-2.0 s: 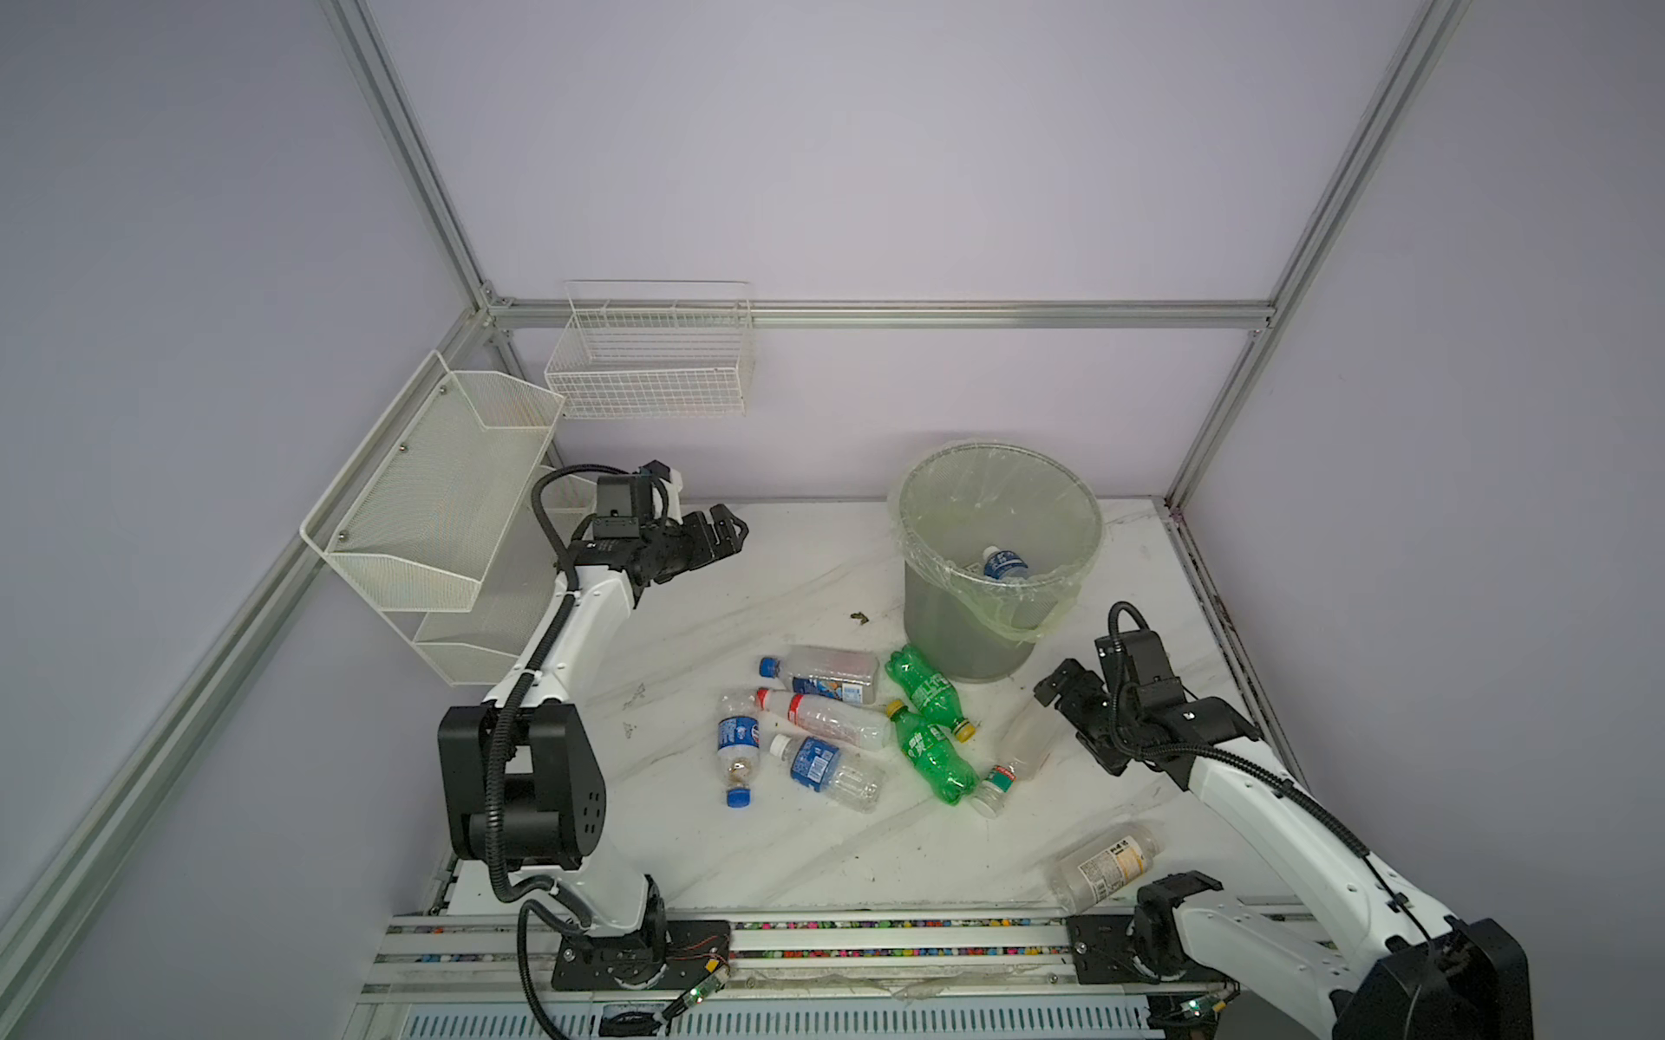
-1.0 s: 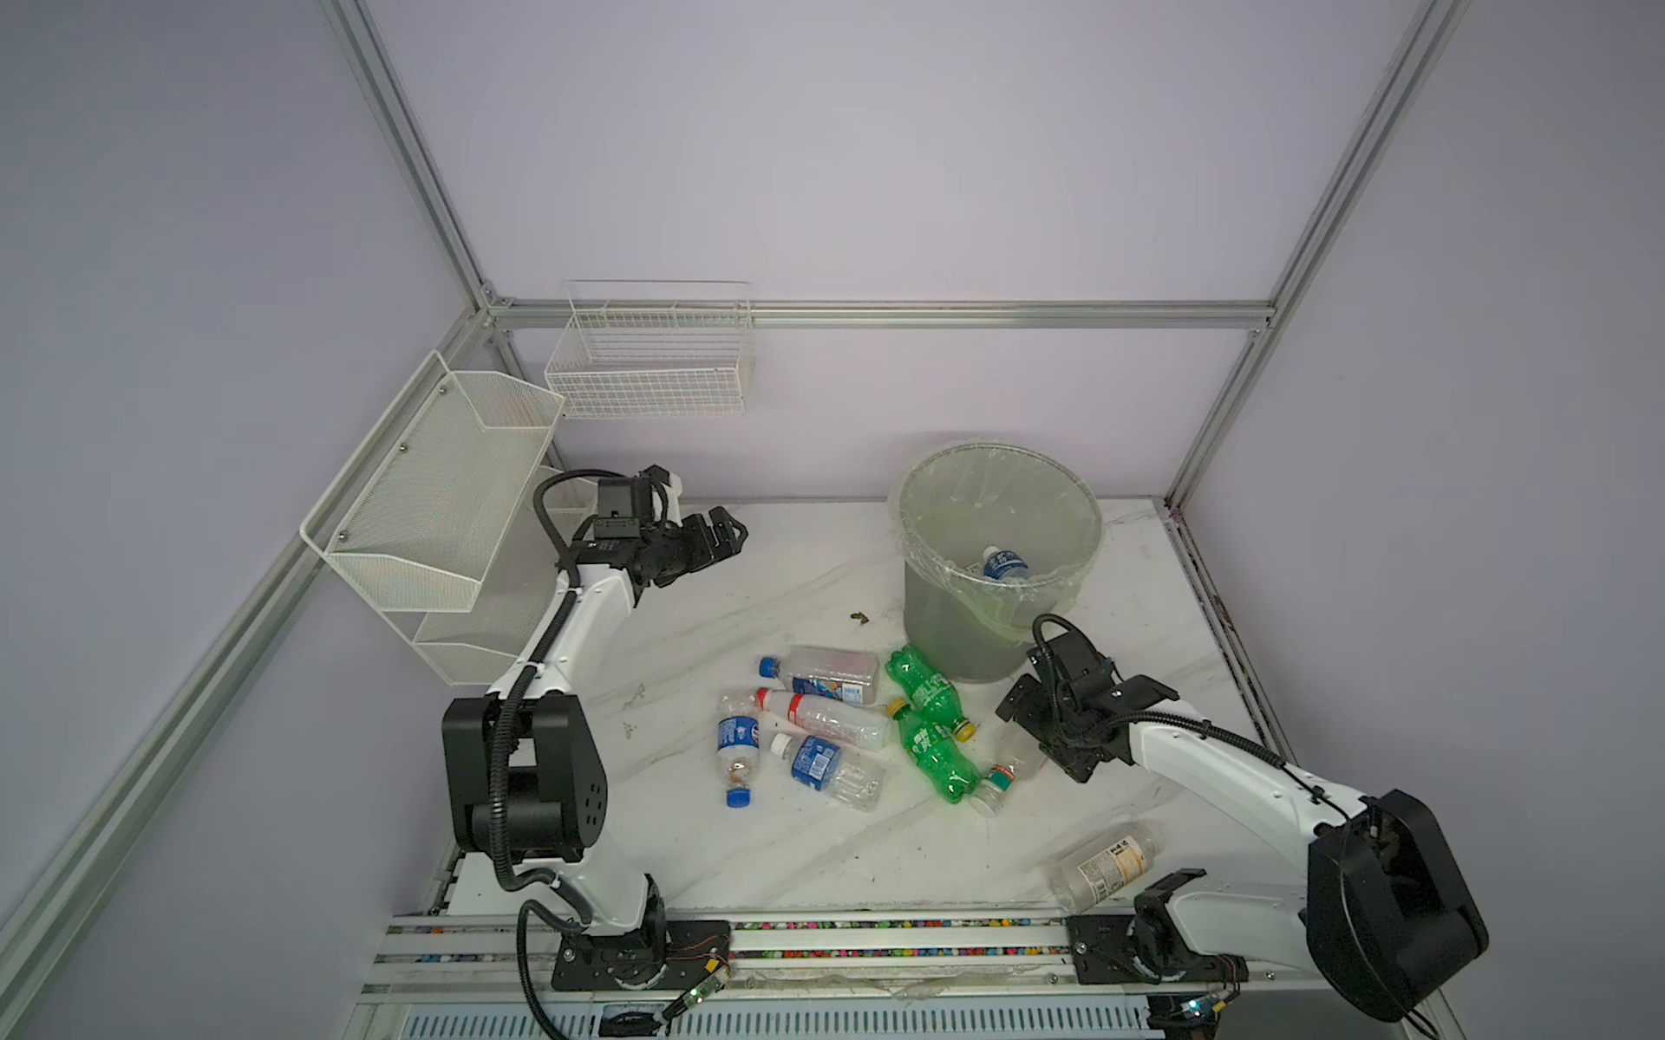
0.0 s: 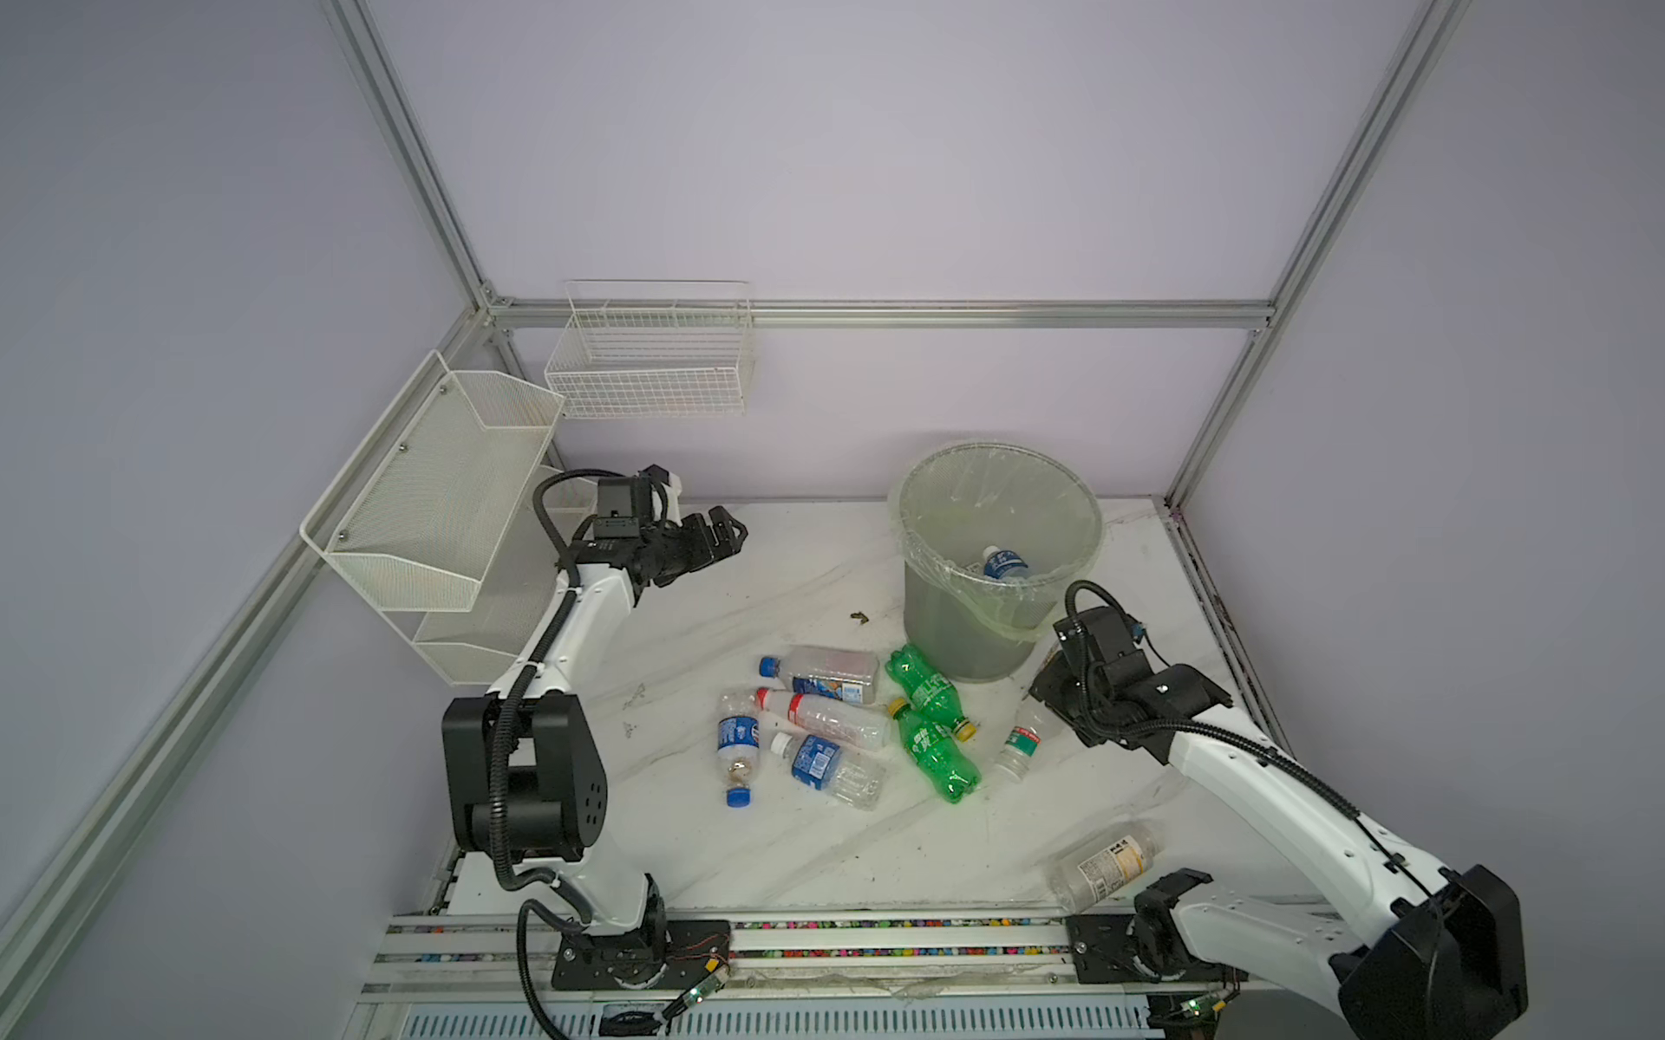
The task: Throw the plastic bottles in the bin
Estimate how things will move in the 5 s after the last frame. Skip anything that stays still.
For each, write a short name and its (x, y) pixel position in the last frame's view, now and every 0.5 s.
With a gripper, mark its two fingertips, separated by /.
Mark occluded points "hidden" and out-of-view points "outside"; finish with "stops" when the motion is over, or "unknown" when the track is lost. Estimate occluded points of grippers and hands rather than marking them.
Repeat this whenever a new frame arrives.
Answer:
clear bottle with green band and yellow label: (1035, 712) (1145, 653) (1181, 613) (1186, 606) (1179, 599) (1106, 553) (1004, 541) (967, 553) stops
robot's left gripper: (696, 554)/(745, 530) (694, 555)/(744, 532) (694, 556)/(743, 532) (694, 560)/(743, 536) (694, 561)/(743, 537) (694, 561)/(743, 537) (690, 562)/(740, 538) (691, 561)/(741, 537) (699, 560)/(750, 538) (732, 556)/(784, 542) (768, 562)/(823, 556)
robot's right gripper: (1040, 679)/(1069, 703) (1148, 625)/(1180, 650) (1195, 580)/(1231, 602) (1185, 570)/(1219, 586) (1171, 585)/(1203, 597) (1115, 478)/(1167, 503) (1097, 466)/(1158, 496) (1108, 509)/(1168, 546) (1115, 532)/(1174, 573) (1157, 546)/(1210, 592) (1171, 567)/(1218, 616)

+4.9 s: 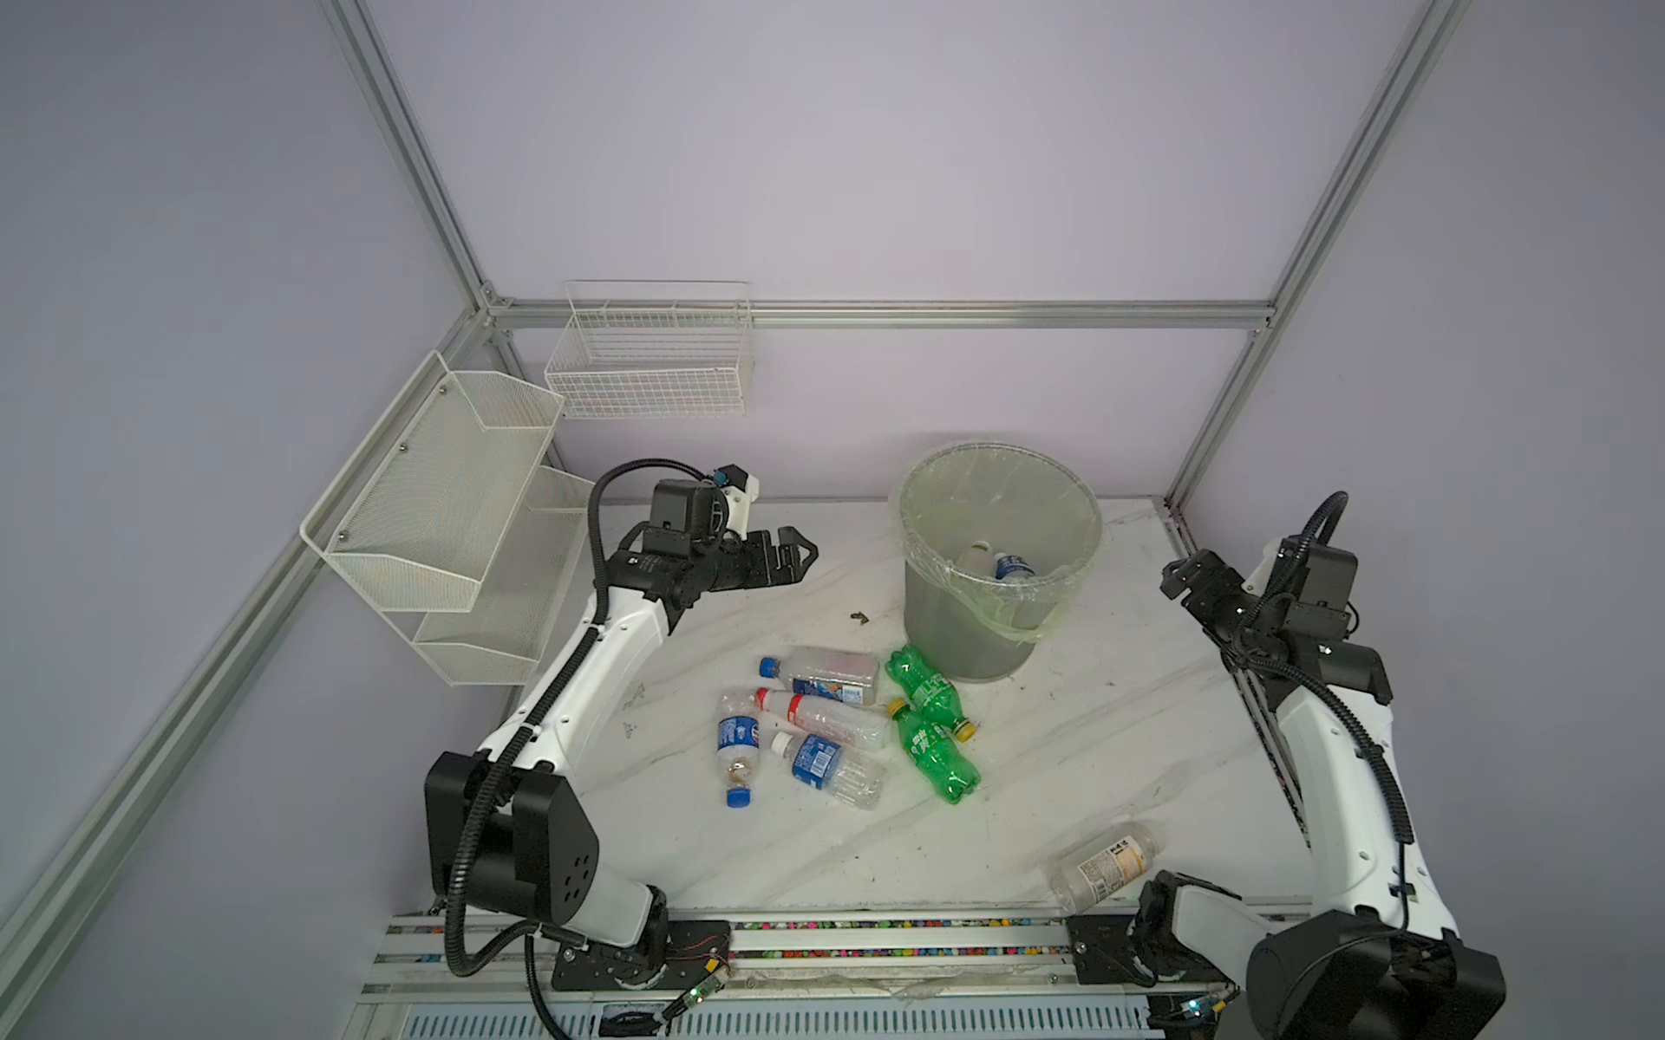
clear bottle with orange and white label: (1106, 863) (1106, 863) (1106, 863) (1106, 863) (1106, 863) (1106, 863) (1106, 863) (1103, 859) (1094, 845) (1085, 829) (1078, 800)
robot's left gripper: (762, 559)/(816, 551) (806, 587)/(861, 592) (888, 667)/(944, 698) (938, 721)/(992, 769) (983, 719)/(1031, 779) (1035, 741)/(1076, 811) (1066, 763)/(1105, 836) (1081, 814)/(1120, 887) (1073, 813)/(1110, 881) (1078, 819)/(1098, 858) (1062, 786)/(1082, 823)
robot's right gripper: (1169, 566)/(1216, 615) (1175, 569)/(1221, 618) (1177, 572)/(1224, 621) (1183, 570)/(1230, 619) (1192, 569)/(1238, 621) (1200, 563)/(1246, 616) (1220, 544)/(1263, 601) (1237, 509)/(1280, 567) (1250, 482)/(1294, 541) (1244, 497)/(1289, 555) (1219, 539)/(1264, 596)

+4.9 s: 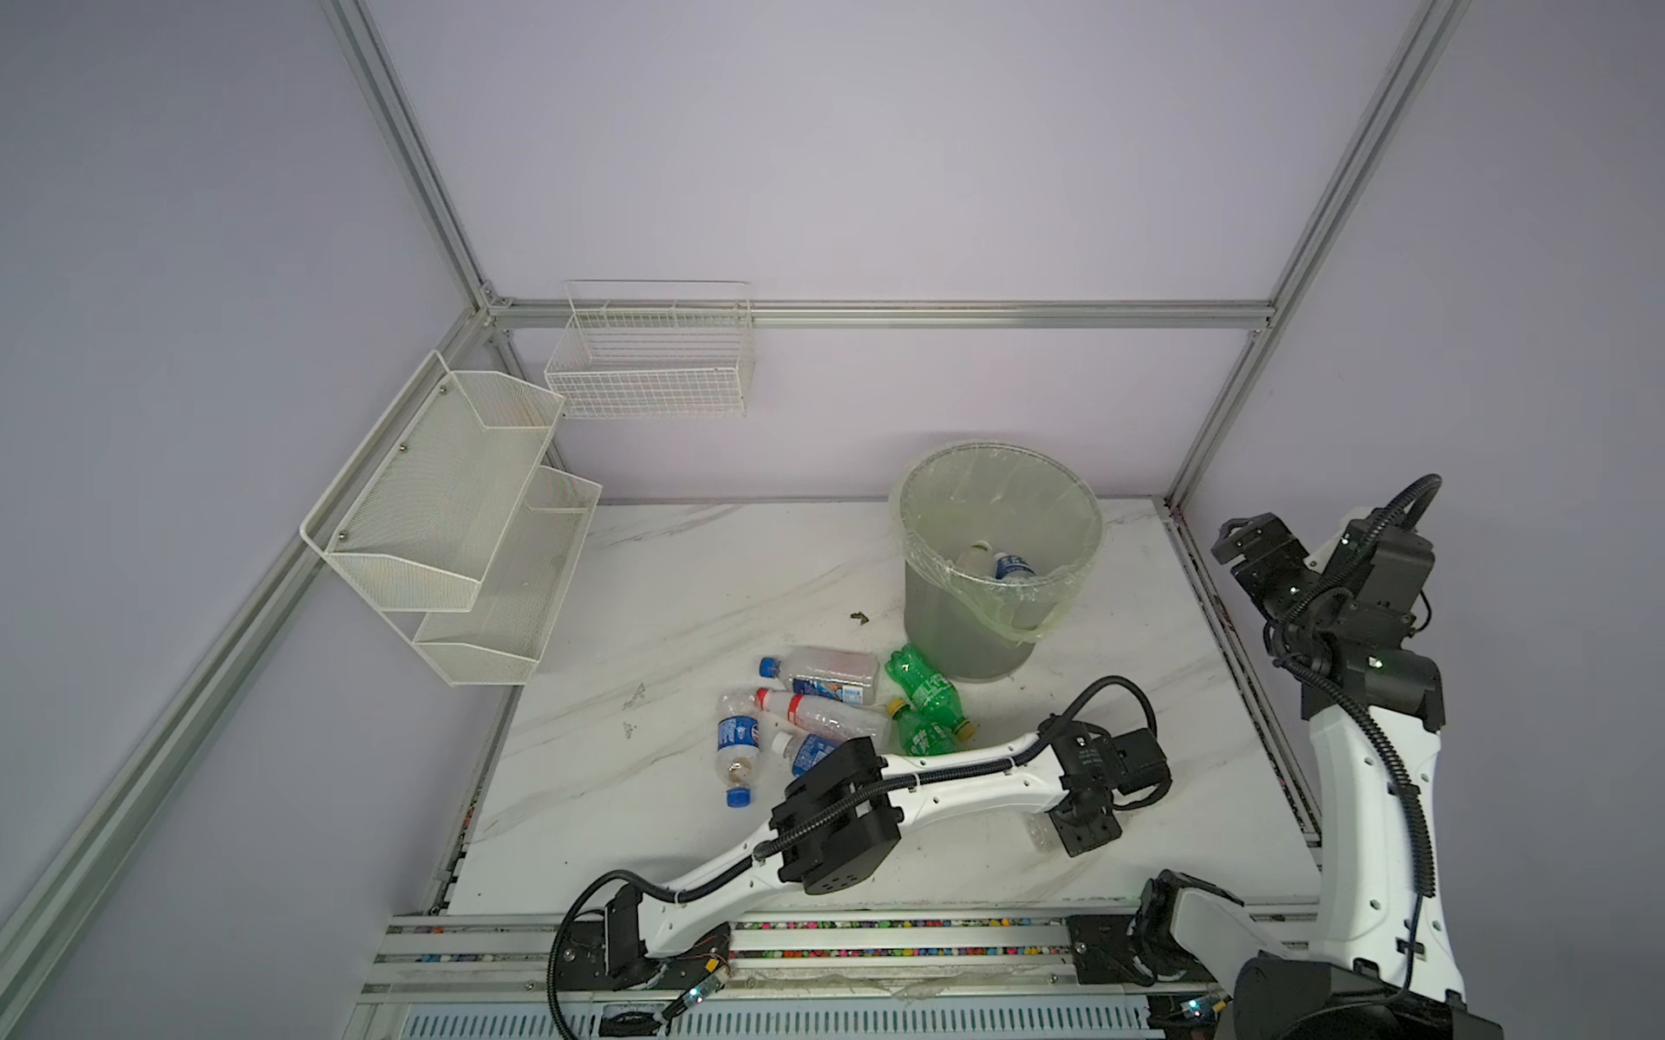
clear bottle with orange and white label: (1080, 819) (1072, 746) (1062, 703) (1009, 640) (941, 569) (873, 499) (809, 530) (802, 541) (872, 494) (951, 536) (1004, 564)
robot's left gripper: (1069, 801)/(1089, 839) (1062, 722)/(1087, 758) (1059, 688)/(1086, 723) (1047, 611)/(1080, 642) (995, 522)/(1036, 547) (855, 498)/(897, 511) (763, 535)/(798, 534) (790, 551)/(818, 552) (886, 481)/(912, 481) (869, 448)/(924, 444) (745, 490)/(798, 472)
robot's right gripper: (1228, 523)/(1273, 579) (1210, 566)/(1253, 622) (1193, 599)/(1231, 653) (1185, 604)/(1221, 657) (1177, 614)/(1213, 665) (1165, 630)/(1200, 682) stops

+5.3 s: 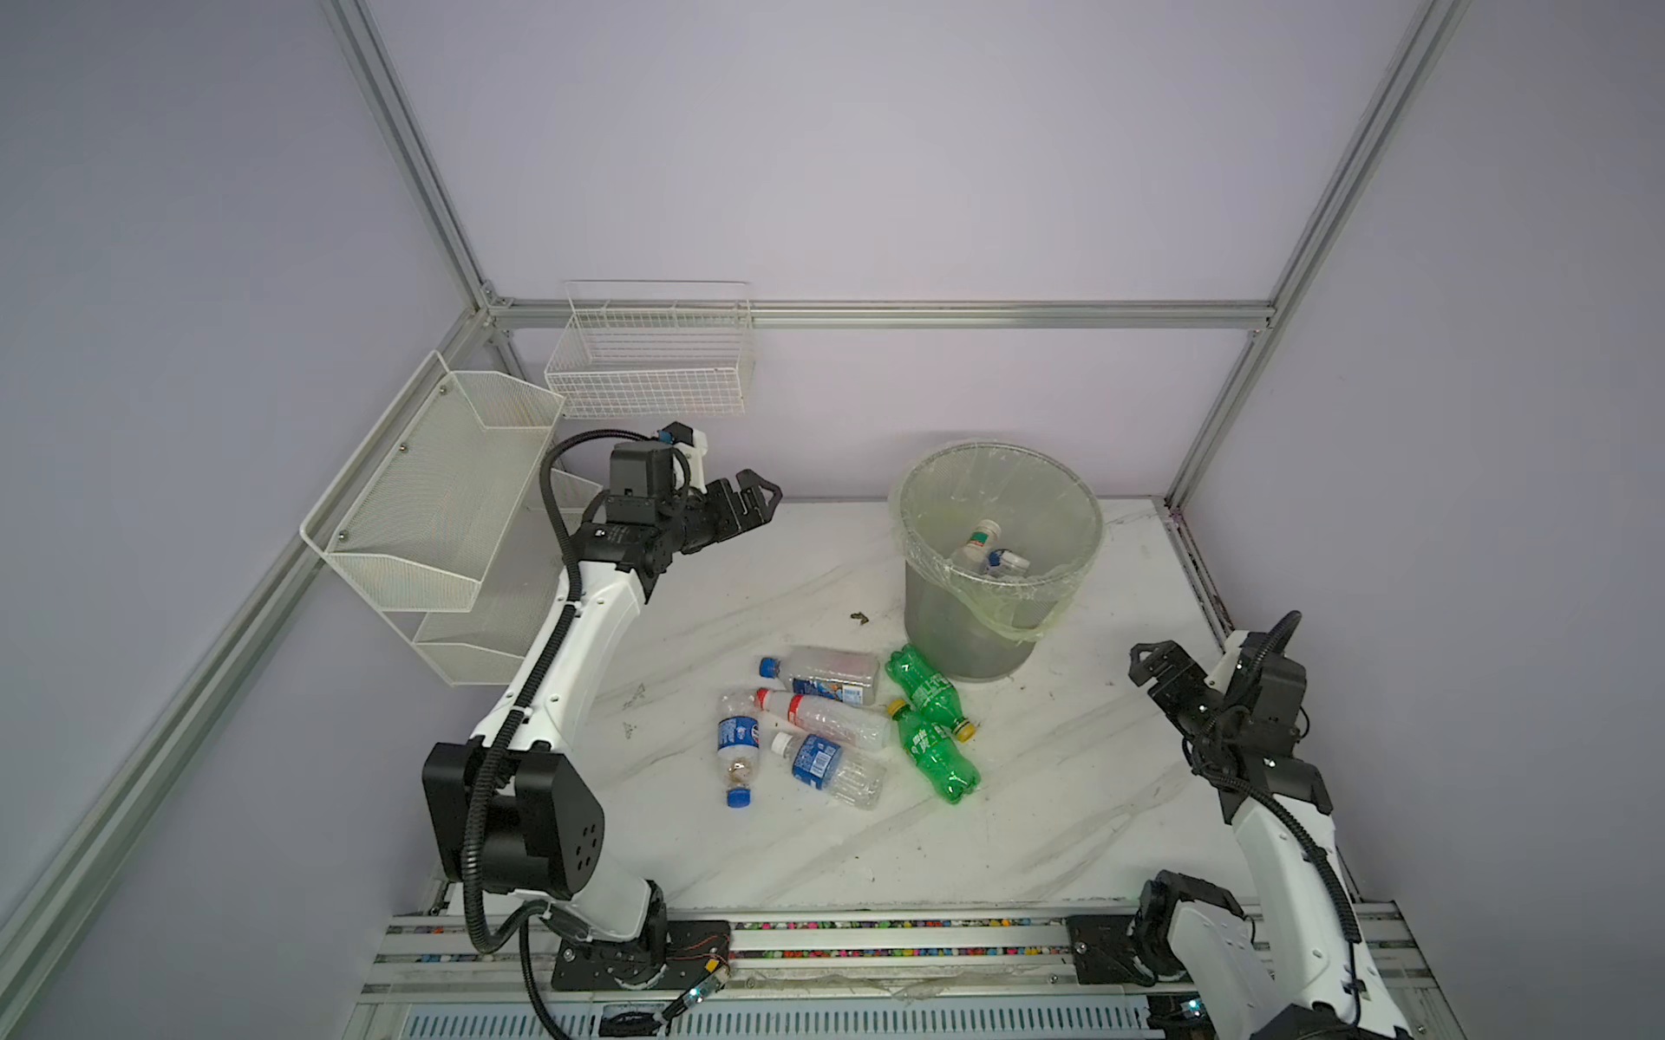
green bottle with yellow cap: (934, 754) (934, 754) (934, 754) (934, 754) (934, 754) (931, 754) (928, 755) (925, 755) (929, 723) (954, 698) (964, 671)
robot's left gripper: (729, 514)/(780, 492) (711, 542)/(762, 521) (701, 560)/(754, 541) (701, 570)/(753, 551) stops
robot's right gripper: (1135, 648)/(1176, 693) (1087, 656)/(1134, 695) (1018, 679)/(1074, 703) (959, 693)/(1022, 701) (918, 722)/(982, 719) (907, 742)/(969, 731) (903, 758)/(957, 746) (902, 760)/(938, 751) (906, 726)/(941, 720) (934, 702)/(968, 698) (939, 681)/(972, 677)

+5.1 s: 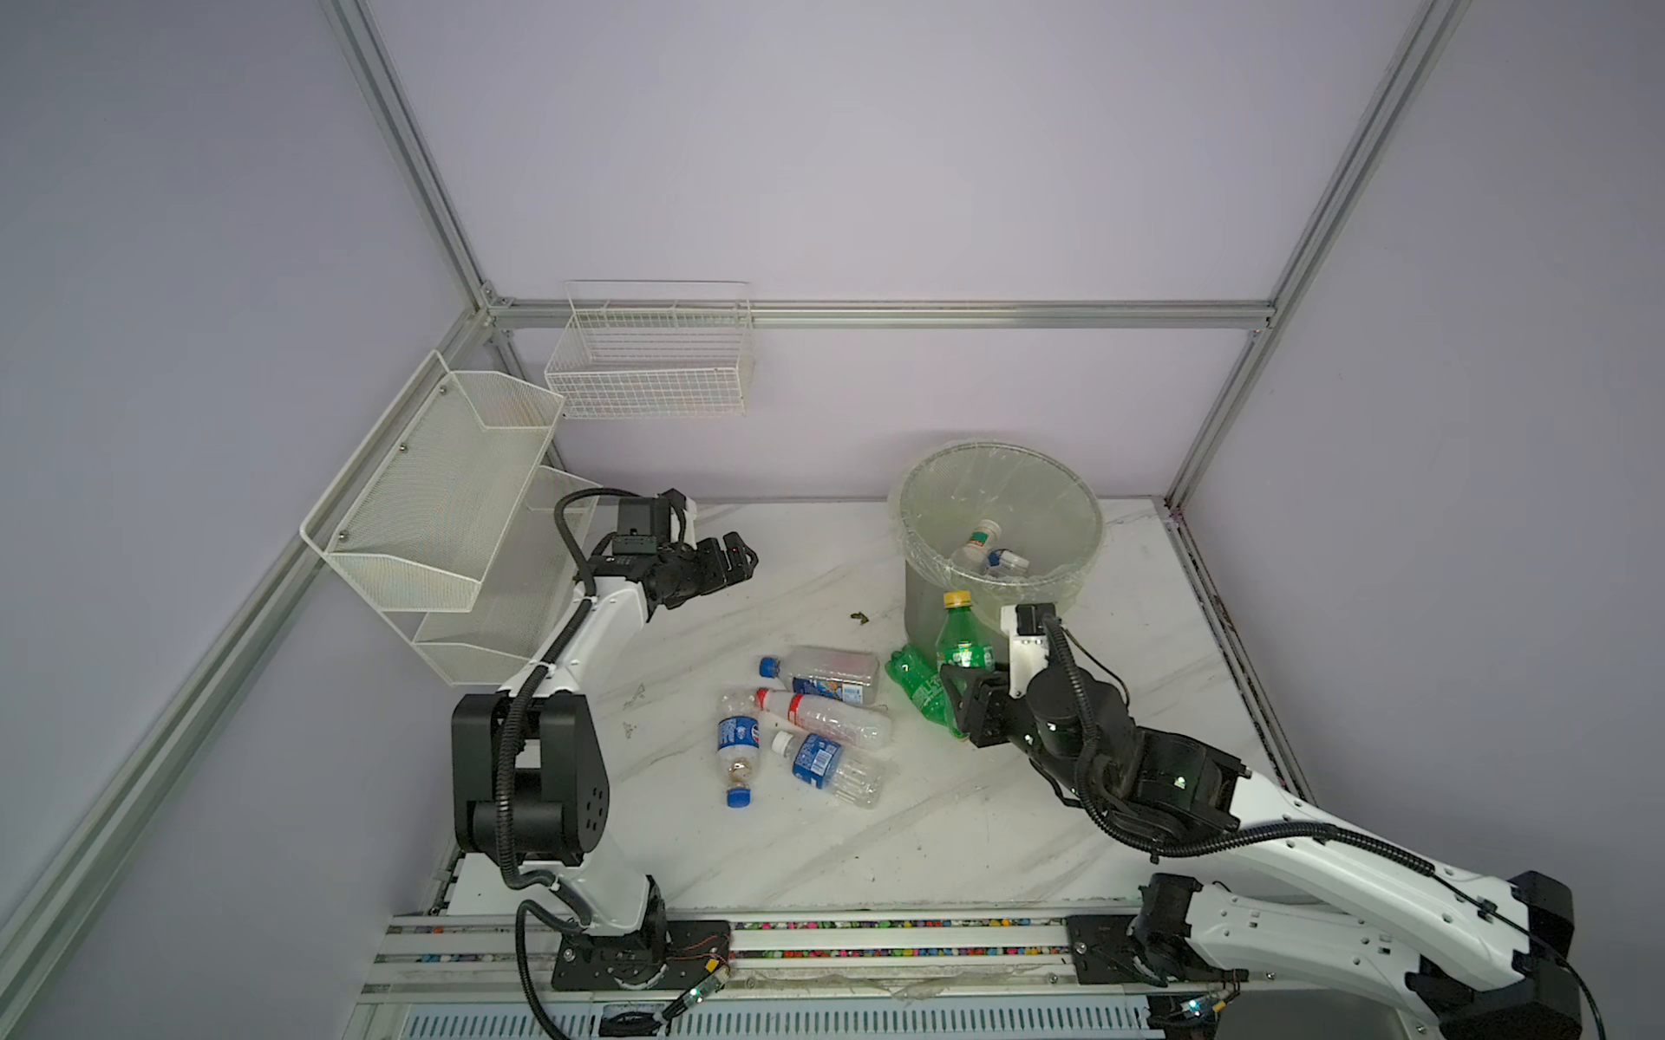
green bottle with yellow cap: (965, 666) (1008, 633) (1039, 629) (1042, 552) (981, 524) (944, 538) stops
robot's left gripper: (705, 579)/(756, 558) (705, 580)/(756, 559) (705, 581)/(756, 560) (706, 581)/(757, 560) (706, 581)/(757, 561) (706, 582)/(757, 561) (706, 584)/(757, 562) (702, 607)/(751, 576) (698, 637)/(750, 603) (712, 675)/(769, 646) (710, 711)/(773, 688)
robot's right gripper: (943, 670)/(977, 666) (984, 635)/(1019, 637) (1023, 629)/(1055, 633) (1006, 528)/(1043, 539) (1031, 514)/(1095, 537) (999, 560)/(1062, 569) (966, 596)/(1027, 597) (923, 653)/(981, 644) (923, 679)/(979, 670) stops

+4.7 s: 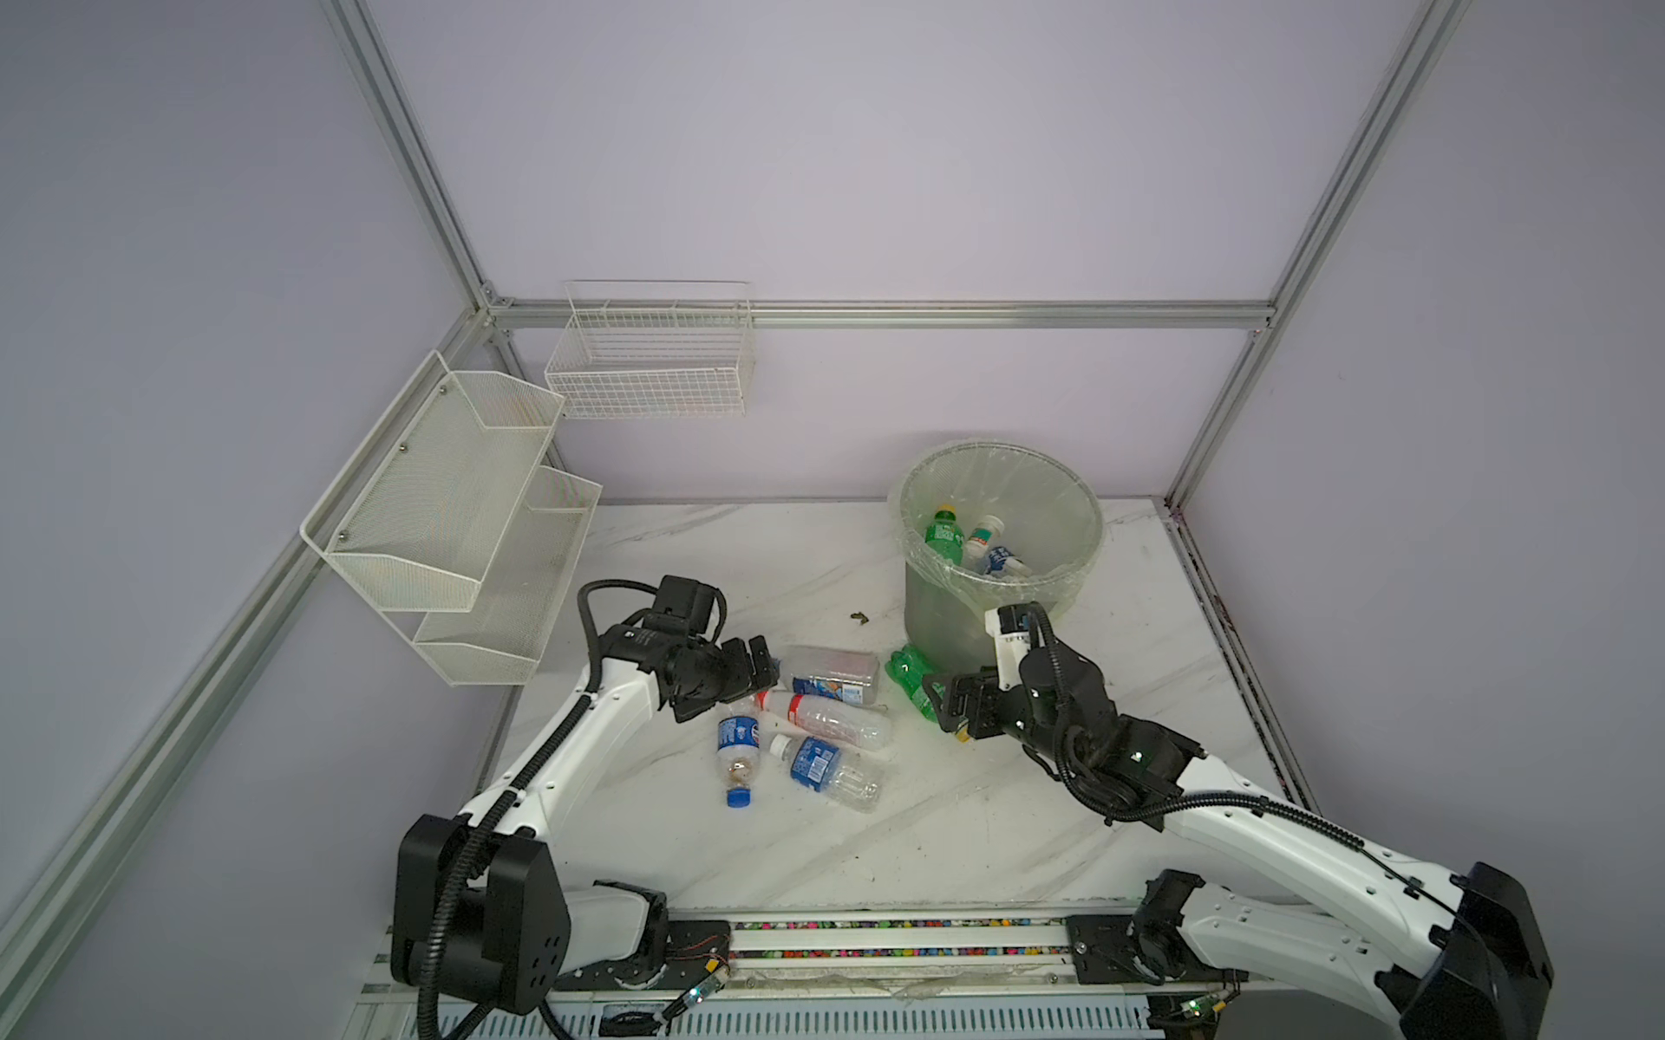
blue-label bottle with blue cap: (739, 746) (739, 746) (741, 746) (741, 746) (741, 746) (740, 743) (736, 736) (731, 697) (746, 616) (757, 556) (767, 520)
robot's left gripper: (716, 699)/(776, 673) (708, 723)/(772, 701) (721, 744)/(785, 727) (725, 749)/(775, 736) (729, 749)/(764, 741) (725, 748)/(754, 741) (728, 741)/(755, 733) (726, 704)/(750, 693) (741, 622)/(764, 612) (758, 547)/(778, 538) (767, 501)/(786, 498)

